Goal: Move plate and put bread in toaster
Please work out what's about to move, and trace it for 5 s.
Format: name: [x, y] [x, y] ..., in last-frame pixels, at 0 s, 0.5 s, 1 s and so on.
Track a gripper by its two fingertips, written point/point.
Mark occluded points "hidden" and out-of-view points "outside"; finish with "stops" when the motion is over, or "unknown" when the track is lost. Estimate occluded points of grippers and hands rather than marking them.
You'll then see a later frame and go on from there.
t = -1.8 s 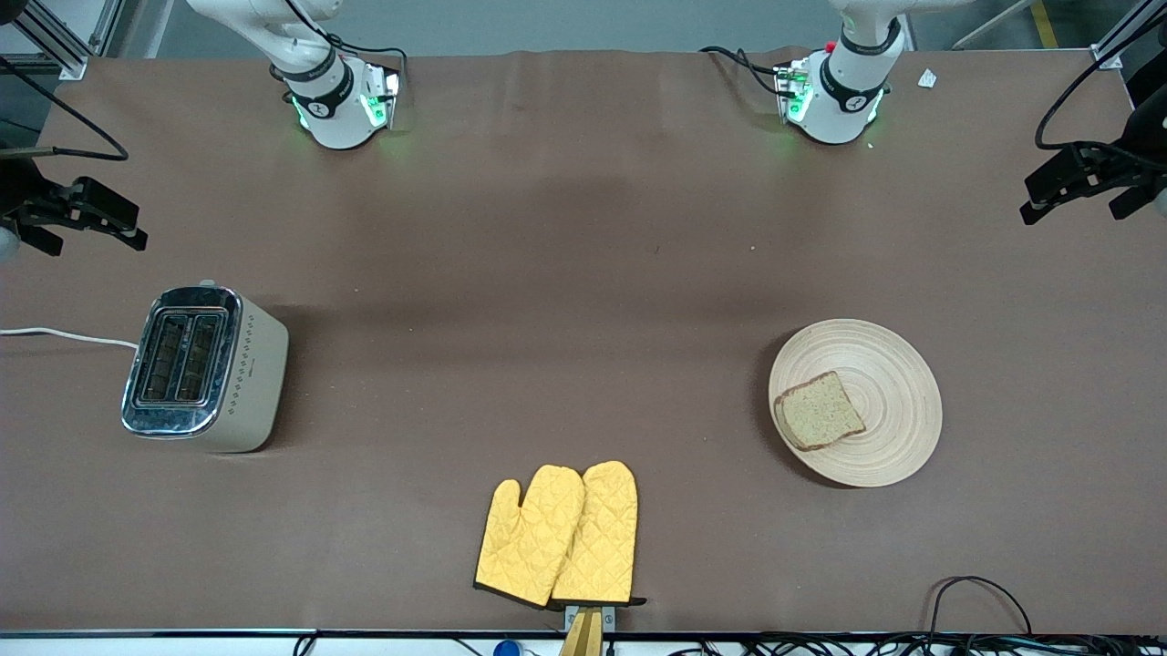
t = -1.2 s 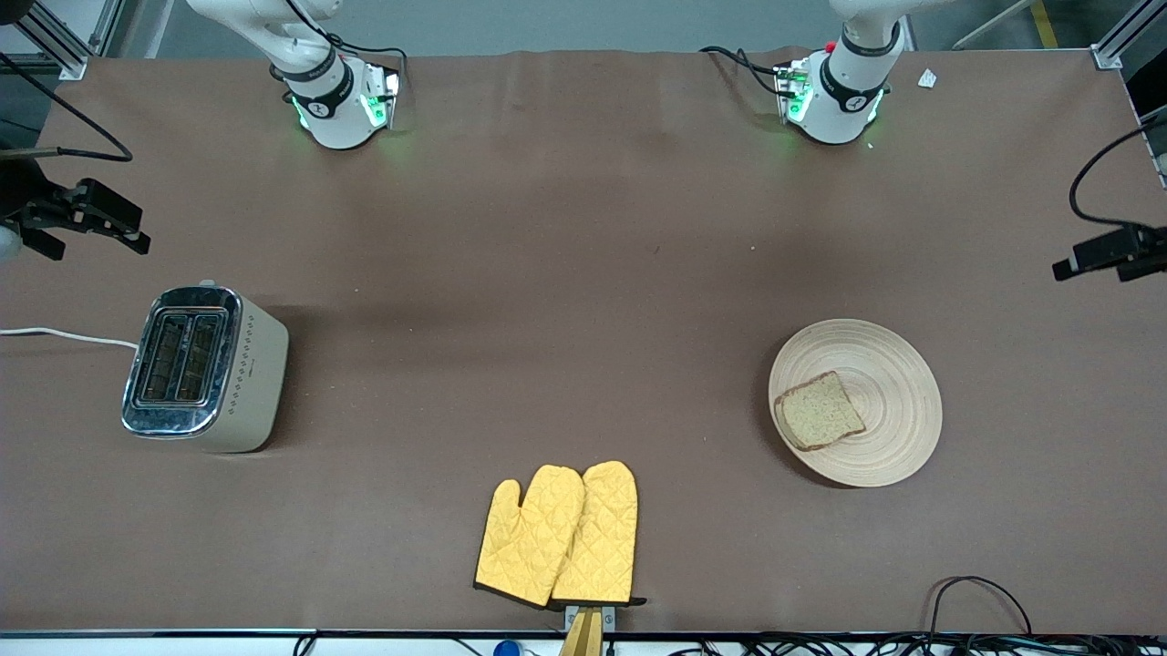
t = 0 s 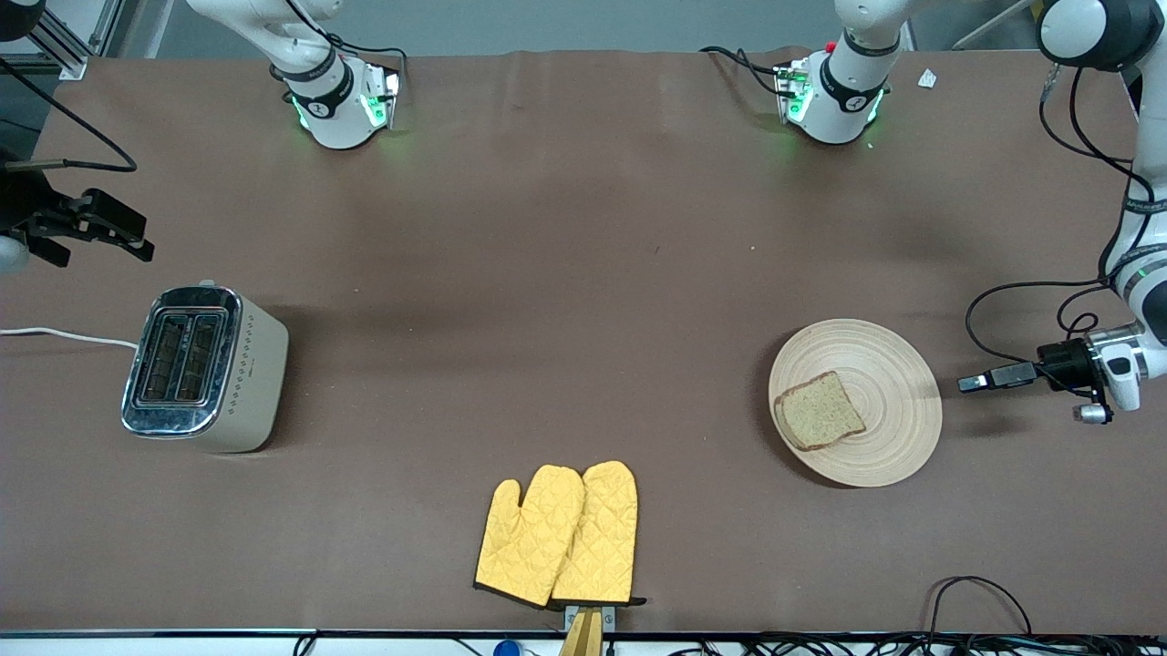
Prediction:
round wooden plate: [855, 403] [855, 403] [851, 404] [843, 406] [803, 401] [692, 379] [601, 356] [552, 342] [540, 338] stops
slice of bread: [819, 412] [819, 412] [814, 416] [805, 425] [764, 423] [648, 396] [558, 371] [511, 354] [500, 346] stops
robot's left gripper: [962, 387]/[963, 388] [950, 397]/[949, 397] [927, 407]/[927, 406] [922, 410]/[922, 410] [883, 419]/[883, 420] [761, 403]/[762, 404] [659, 380]/[660, 381] [606, 365]/[608, 366] [594, 364]/[606, 372] [681, 424]/[707, 429] [813, 438]/[853, 439]
robot's right gripper: [71, 260]/[149, 255] [74, 257]/[151, 252] [74, 258]/[151, 252] [73, 258]/[150, 253] [74, 259]/[151, 254] [75, 259]/[152, 254] [82, 259]/[160, 253] [87, 261]/[163, 255] [87, 262]/[164, 256] [84, 264]/[160, 258] [225, 320]/[287, 314]

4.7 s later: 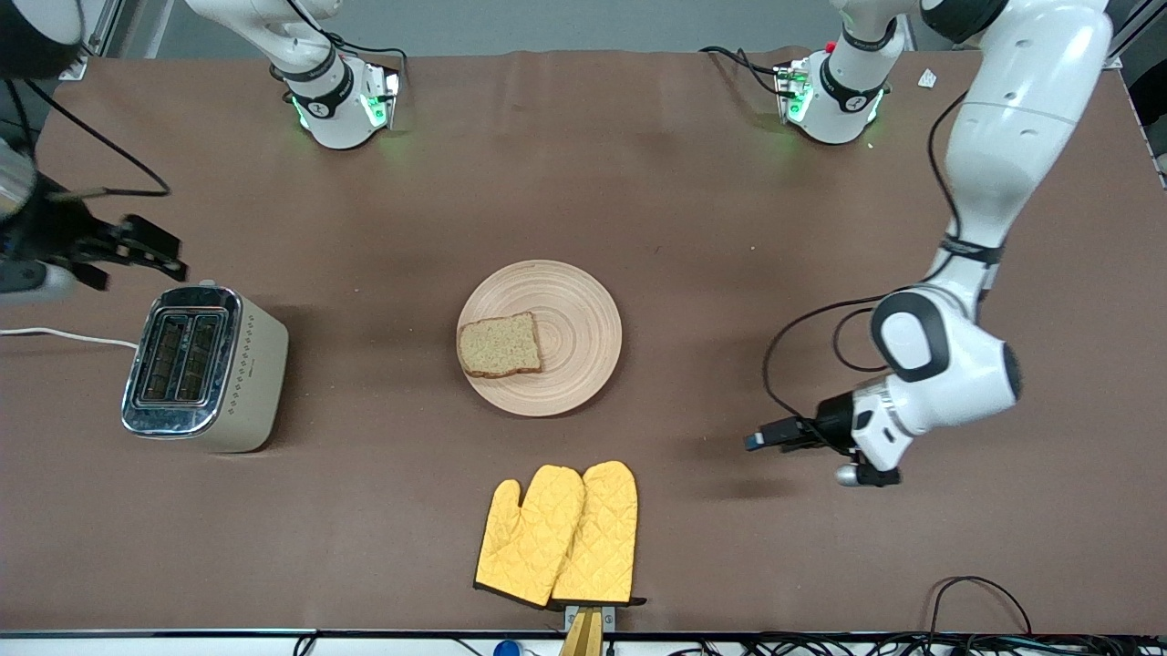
slice of bread: [500, 344] [500, 344] [500, 344] [500, 344] [500, 344] [500, 344] [500, 344] [499, 344] [443, 345] [333, 310] [246, 308]
robot's left gripper: [748, 445]/[780, 447] [871, 415]/[918, 417] [984, 328]/[1055, 329] [1057, 252]/[1141, 245] [1040, 227]/[1123, 221] [1026, 230]/[1107, 225] [983, 233]/[1060, 234] [993, 219]/[1071, 218] [997, 220]/[1075, 218] [1012, 220]/[1091, 217] [1029, 219]/[1109, 215]
robot's right gripper: [114, 285]/[186, 277] [311, 334]/[369, 330] [406, 350]/[456, 345] [446, 345]/[492, 340] [446, 348]/[484, 345] [447, 350]/[473, 349] [455, 349]/[469, 348] [460, 346]/[462, 346] [404, 337]/[406, 337] [283, 286]/[286, 286] [180, 282]/[183, 283]

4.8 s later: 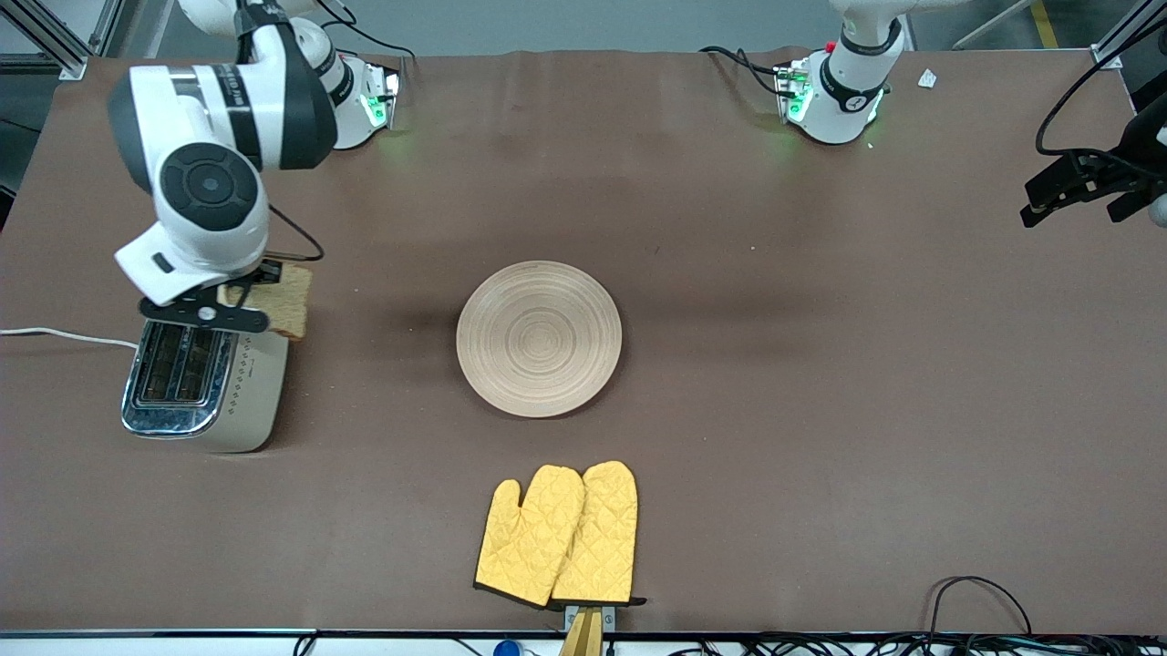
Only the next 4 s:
slice of bread: [270, 301] [211, 319] [190, 338] [188, 351] [186, 363] stops
robot's left gripper: [1028, 220]/[1108, 215] [1030, 216]/[1109, 211] [1035, 208]/[1115, 203] [1048, 197]/[1130, 191] [1048, 192]/[1129, 185] [1044, 190]/[1124, 183] [1044, 189]/[1125, 182] [1043, 185]/[1123, 178] [1031, 184]/[1112, 179]
robot's right gripper: [221, 278]/[224, 278] [135, 288]/[138, 289] [115, 317]/[118, 317] [120, 333]/[123, 333] [132, 344]/[135, 345] [120, 345]/[154, 354] [161, 319]/[232, 341] [138, 217]/[217, 245] [46, 196]/[132, 212]

